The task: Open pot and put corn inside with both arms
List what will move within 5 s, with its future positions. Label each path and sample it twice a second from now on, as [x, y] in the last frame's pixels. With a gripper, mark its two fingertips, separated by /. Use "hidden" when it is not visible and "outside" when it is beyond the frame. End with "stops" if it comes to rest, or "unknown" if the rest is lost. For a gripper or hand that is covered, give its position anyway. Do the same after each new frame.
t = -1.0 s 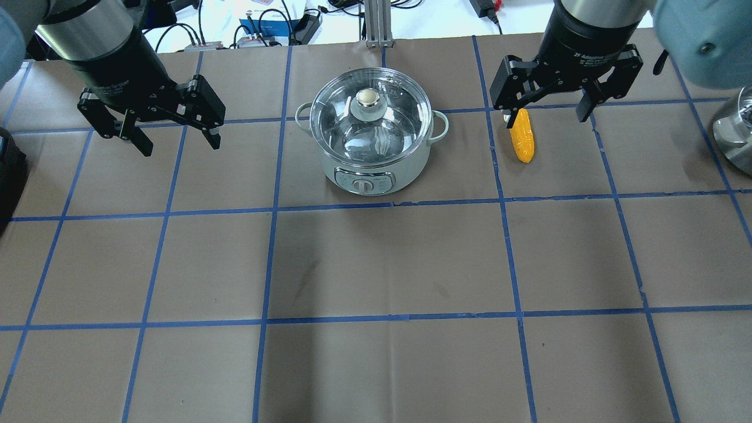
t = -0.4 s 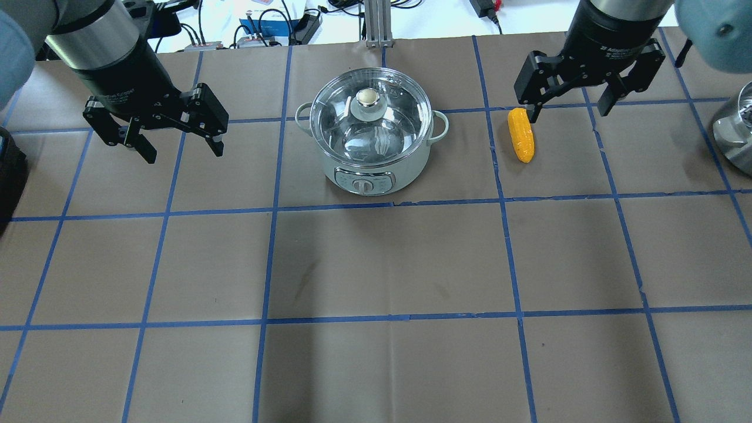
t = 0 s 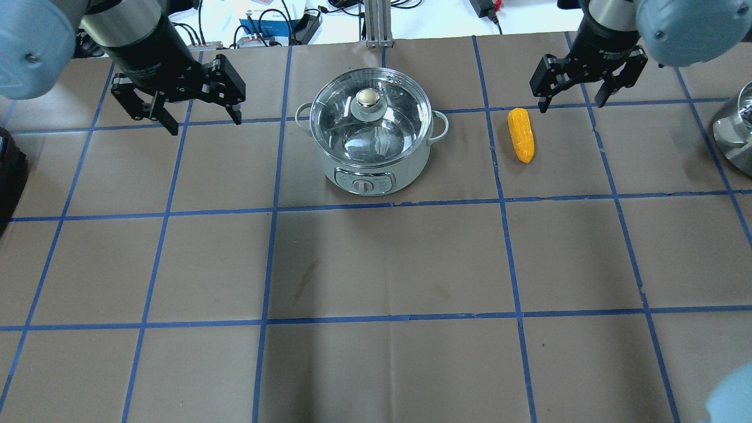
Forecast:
glass pot lid: [370, 115] [370, 115] [370, 115] [370, 115] [369, 115] [360, 108] [271, 111] [222, 130] [222, 152] [227, 161] [227, 161]
yellow corn cob: [521, 135] [521, 135] [521, 135] [530, 129] [549, 109] [542, 107] [442, 100] [380, 111] [374, 127] stops
robot's left gripper: [180, 132]/[237, 122] [291, 99]/[338, 88] [348, 95]/[392, 83] [345, 100]/[389, 91] [350, 104]/[385, 97] [346, 92]/[371, 87] [242, 81]/[266, 79] [206, 117]/[228, 116] [205, 142]/[225, 142] [202, 135]/[236, 130] [173, 121]/[221, 116]
robot's right gripper: [543, 109]/[596, 105] [519, 123]/[558, 118] [509, 134]/[541, 131] [519, 130]/[534, 128] [538, 107]/[556, 105] [529, 103]/[548, 102] [434, 93]/[453, 92] [366, 107]/[382, 106] [369, 130]/[385, 128] [360, 120]/[391, 118] [375, 93]/[426, 89]

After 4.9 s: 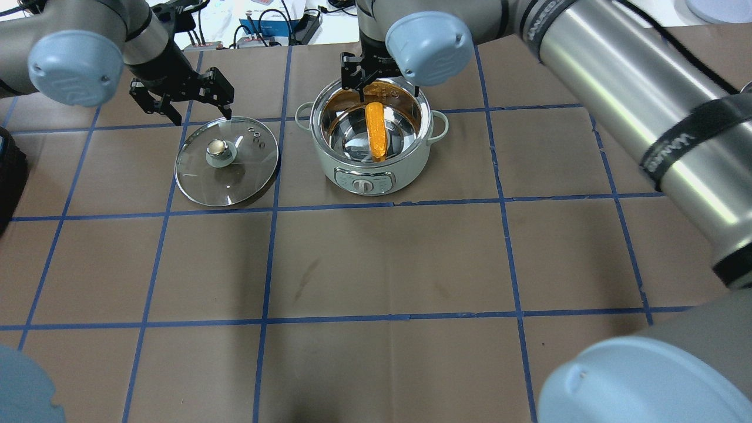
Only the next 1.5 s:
robot's left gripper: [183, 123]/[228, 117] [140, 137]/[199, 132] [155, 154]/[216, 149] [157, 155]/[218, 150]
robot's right gripper: [366, 98]/[415, 94] [445, 88]/[507, 83] [502, 139]/[567, 133] [513, 136]/[579, 132]

